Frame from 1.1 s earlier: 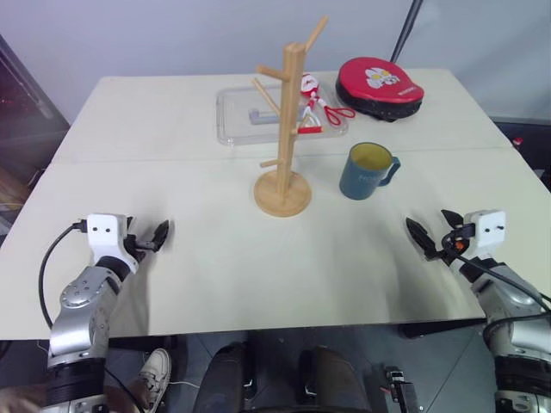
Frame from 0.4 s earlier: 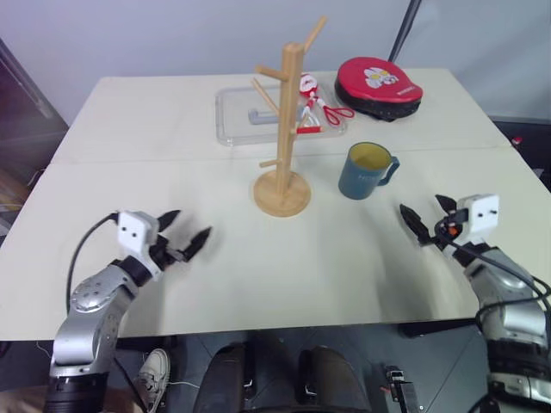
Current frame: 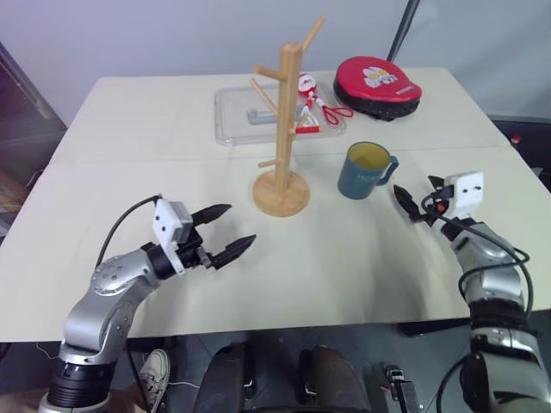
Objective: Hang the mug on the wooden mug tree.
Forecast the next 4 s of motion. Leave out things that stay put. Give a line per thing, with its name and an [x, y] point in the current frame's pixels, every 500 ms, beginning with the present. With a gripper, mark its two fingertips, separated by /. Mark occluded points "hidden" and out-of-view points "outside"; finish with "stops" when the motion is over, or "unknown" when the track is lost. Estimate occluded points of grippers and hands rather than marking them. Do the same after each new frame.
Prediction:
blue mug with yellow interior: [367, 170] [367, 170] [362, 169] [360, 178] [332, 183] [311, 176] [305, 167] [300, 162] [300, 163]
left gripper: [232, 206]/[257, 235] [243, 206]/[268, 237] [245, 206]/[269, 238] [241, 206]/[266, 238] [234, 201]/[258, 232] [228, 193]/[252, 225] [223, 186]/[249, 218] [219, 180]/[246, 213] [218, 176]/[245, 208]
right gripper: [393, 184]/[428, 176] [381, 177]/[415, 169] [375, 175]/[405, 164] [377, 175]/[384, 170] [352, 163]/[355, 157] [330, 149]/[333, 143] [322, 140]/[326, 135] [316, 135]/[322, 126] [323, 136]/[340, 105]

